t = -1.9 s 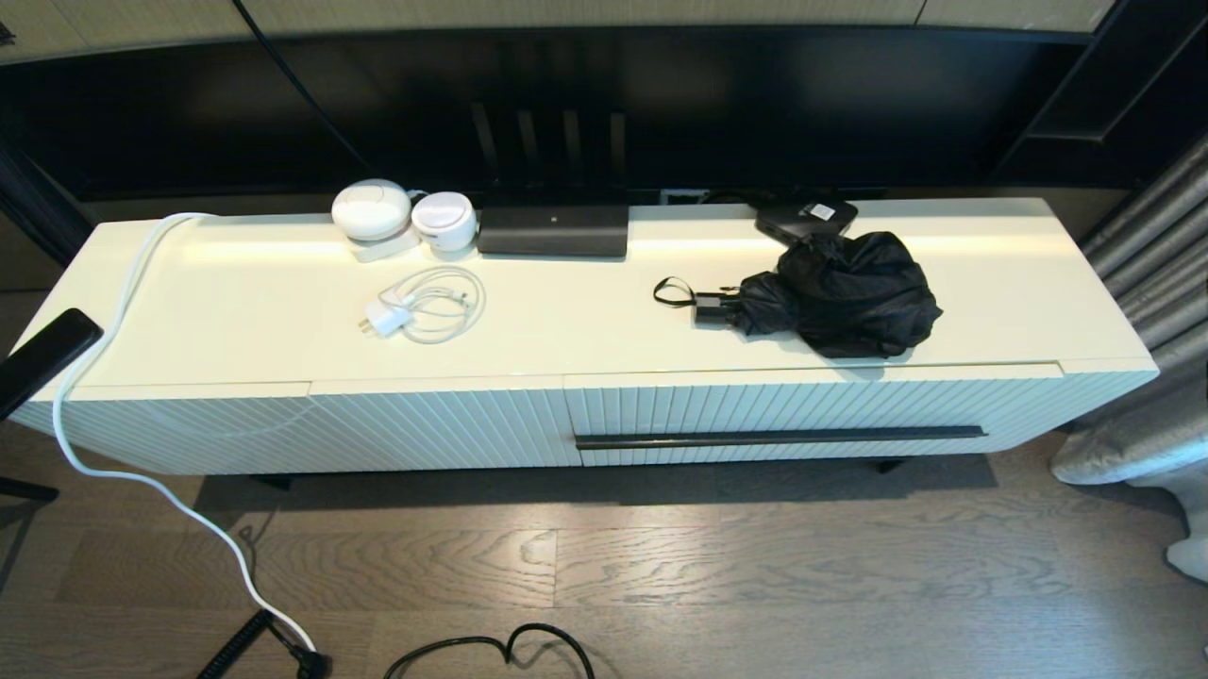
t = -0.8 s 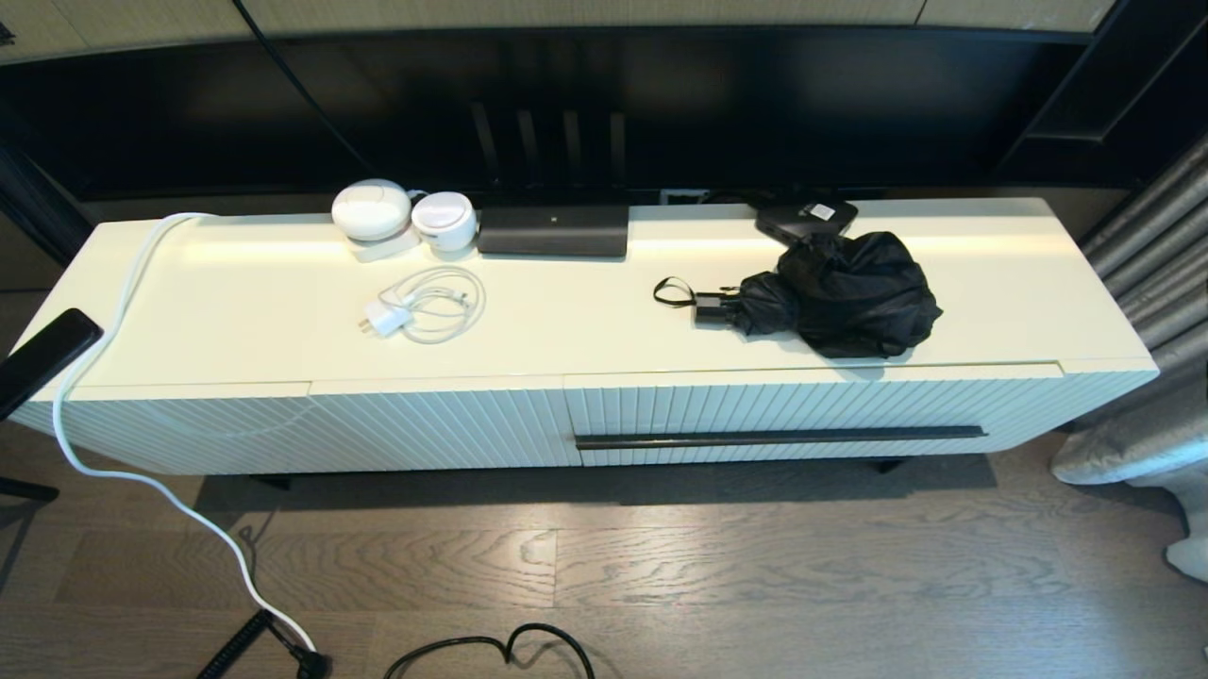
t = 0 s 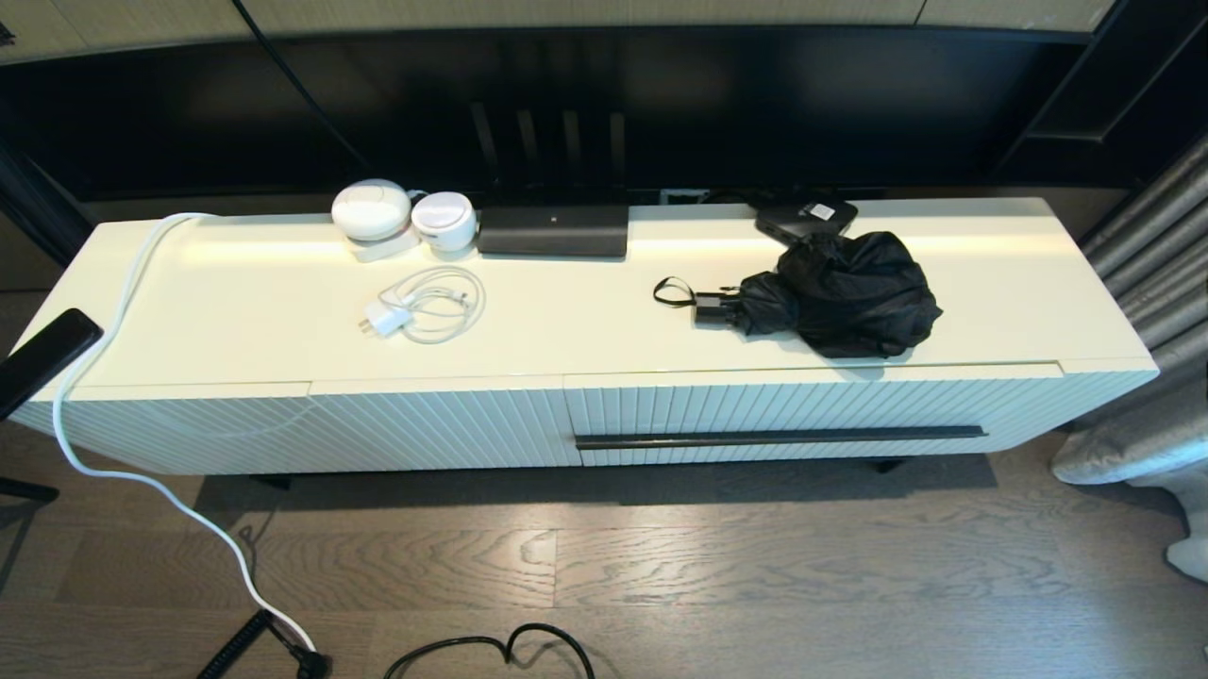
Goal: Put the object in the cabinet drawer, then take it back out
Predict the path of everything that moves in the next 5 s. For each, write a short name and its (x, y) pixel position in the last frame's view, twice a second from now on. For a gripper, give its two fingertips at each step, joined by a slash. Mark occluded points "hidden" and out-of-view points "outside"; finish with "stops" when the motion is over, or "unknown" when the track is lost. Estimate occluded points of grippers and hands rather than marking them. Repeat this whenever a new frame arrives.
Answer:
robot's right gripper: outside outside outside (1067, 372)/(1069, 369) (952, 404)/(952, 401) (865, 452)/(869, 428) (834, 529)/(841, 456) (816, 572)/(819, 484) (777, 560)/(783, 474) (764, 553)/(771, 471) (754, 546)/(762, 467)

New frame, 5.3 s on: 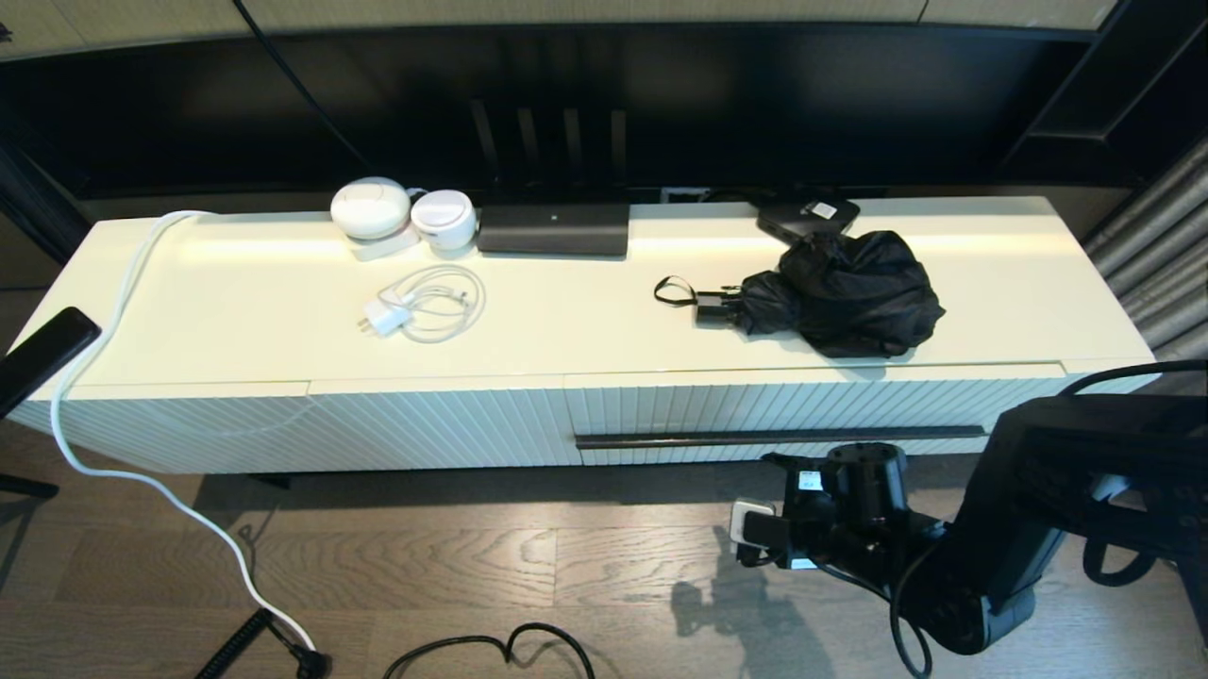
robot's right gripper: (756, 539)/(765, 462) (754, 525)/(763, 451) (748, 514)/(758, 442) (753, 504)/(762, 434) (752, 508)/(760, 439) (753, 514)/(760, 444) (758, 531)/(764, 458) (773, 556)/(776, 479) (783, 574)/(785, 492) (819, 546)/(828, 454) (911, 517)/(930, 401)

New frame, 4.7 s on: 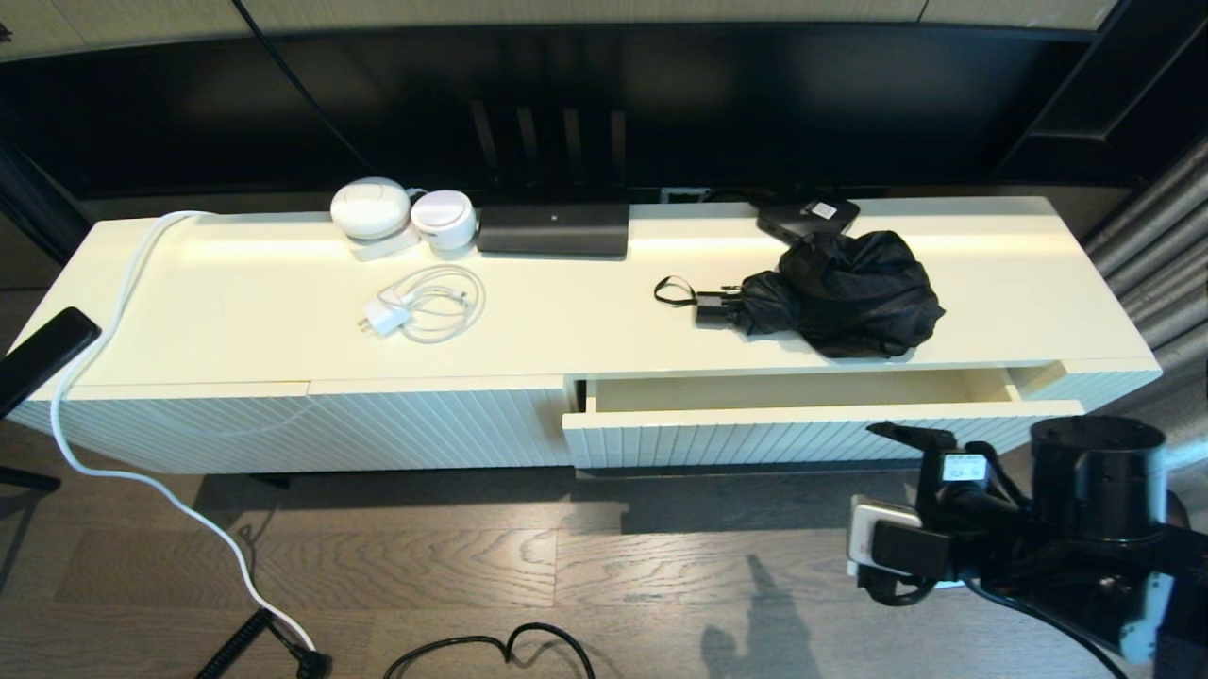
robot's right gripper: (859, 539)/(873, 437) (921, 497)/(942, 377) (900, 463)/(925, 355) (881, 402)/(883, 397) (831, 414)/(832, 412) (818, 403)/(819, 401) (808, 396)/(808, 394) (793, 396)/(793, 394) (790, 388)/(790, 386) (794, 396)/(795, 395) (799, 413)/(800, 411)

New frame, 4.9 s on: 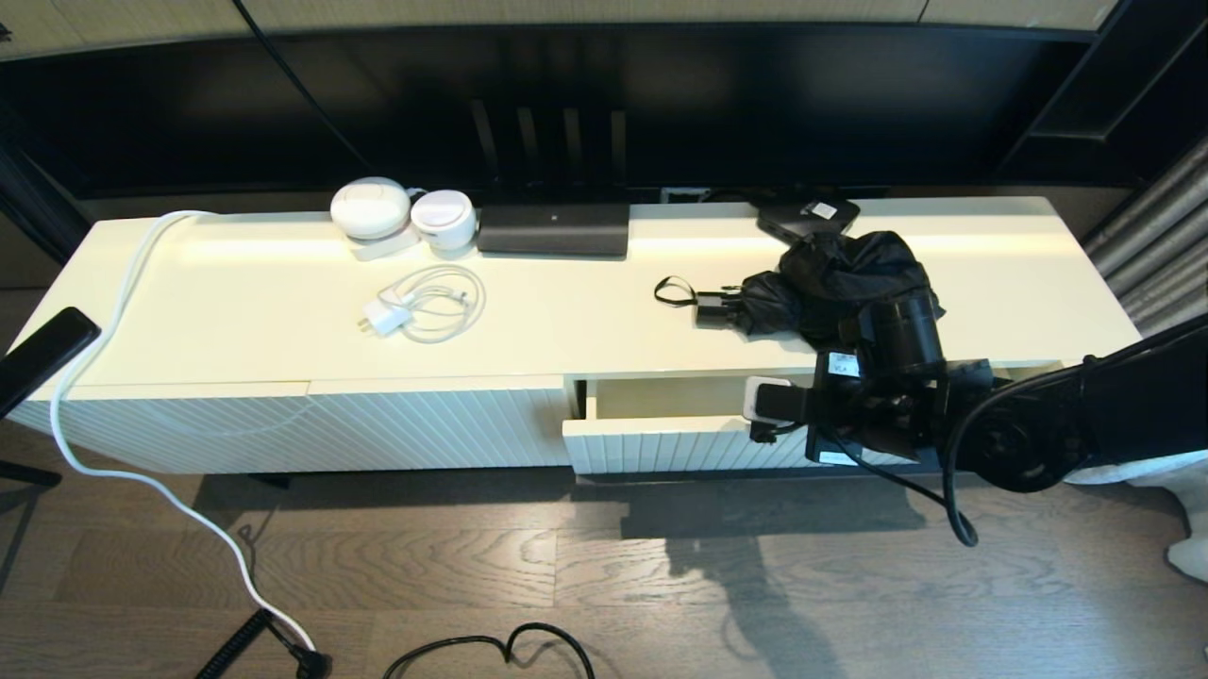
white ribbed cabinet drawer: (808, 426) (813, 440) (817, 450) (820, 458) (824, 469) stops
robot's right gripper: (798, 410)/(798, 408) (807, 434)/(808, 432) (817, 466)/(817, 464) (822, 496)/(822, 494) (833, 533)/(833, 531) (859, 572)/(859, 570) (869, 568)/(869, 566) (918, 490)/(918, 487) (940, 348)/(940, 345) (867, 311)/(868, 308) (857, 325)/(856, 323)

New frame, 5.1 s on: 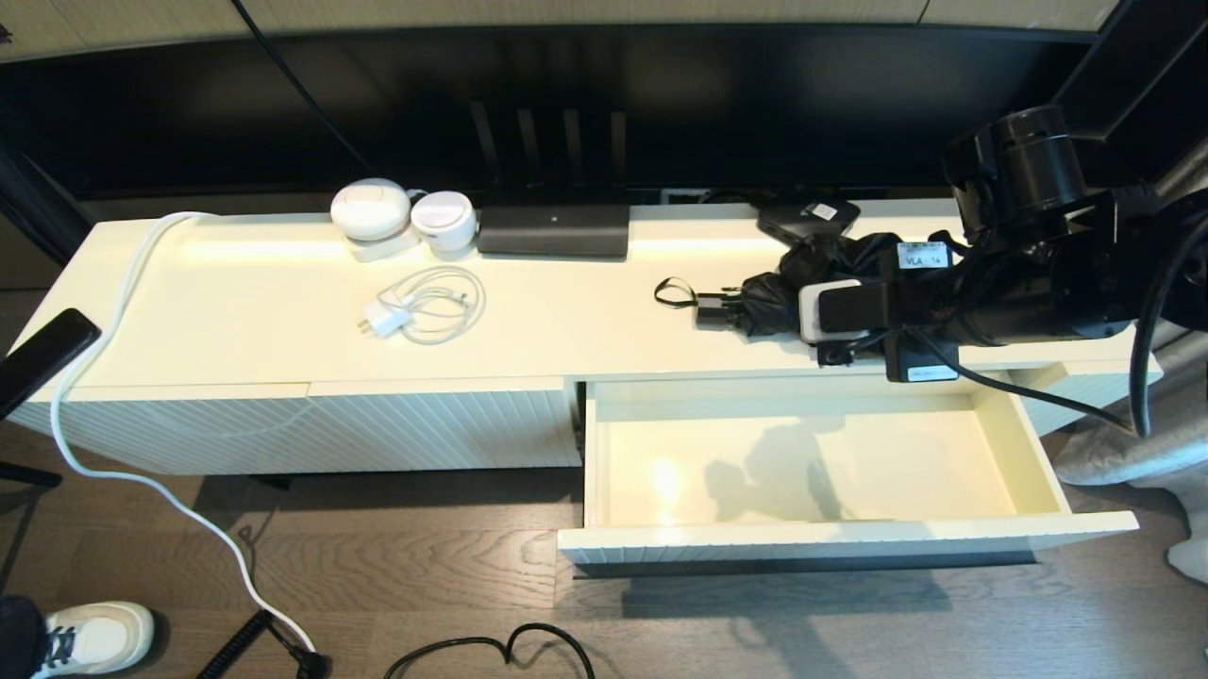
robot's right gripper: (853, 328)/(853, 325) (815, 328)/(815, 326) (823, 319)/(823, 317) (843, 343)/(843, 340) (877, 330)/(877, 327) (870, 325)/(870, 323) (861, 303)/(861, 301) (855, 339)/(863, 283) (849, 363)/(860, 269) (819, 342)/(820, 240) (810, 348)/(804, 252)

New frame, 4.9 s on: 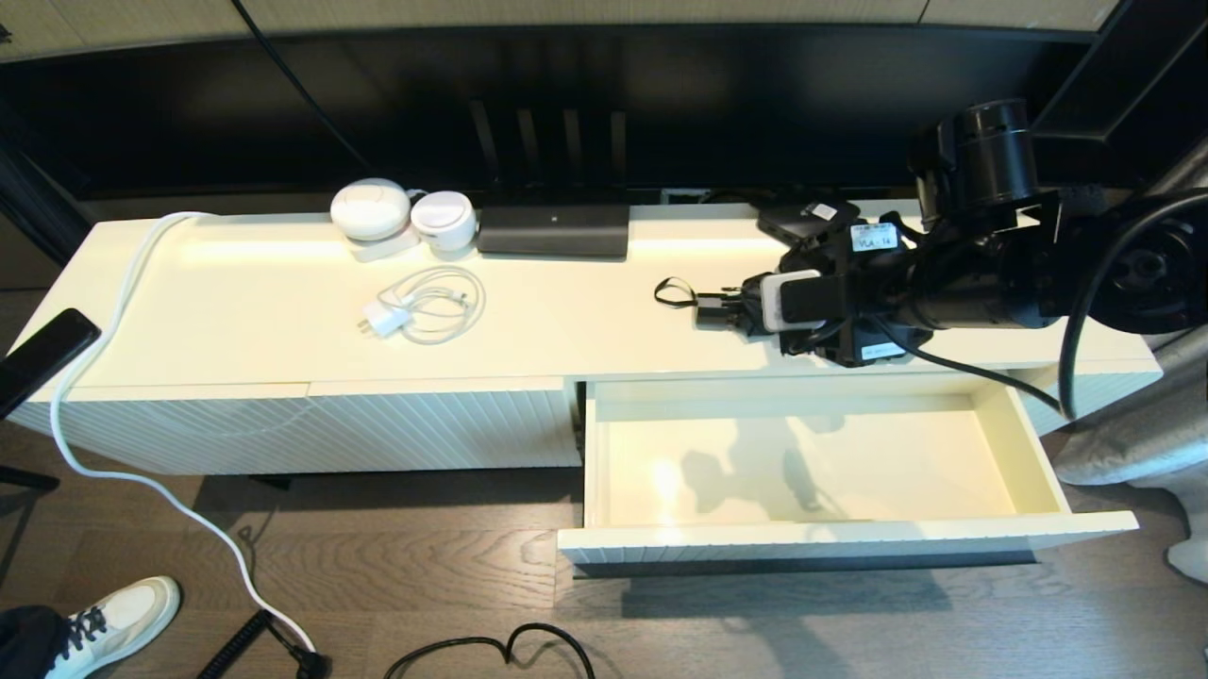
black folded umbrella: (830, 298) (830, 298) (830, 298) (830, 297) (830, 294) (830, 289) (847, 285) (881, 294) (923, 351) (909, 413) (872, 433)
robot's right gripper: (811, 350)/(805, 252) (796, 342)/(792, 252) (788, 347)/(783, 262) (784, 336)/(782, 251) (778, 327)/(779, 245) (788, 312)/(787, 270) (798, 304)/(797, 266) (837, 311)/(834, 268) (880, 374)/(879, 326) (866, 436)/(868, 389) (832, 448)/(834, 405)

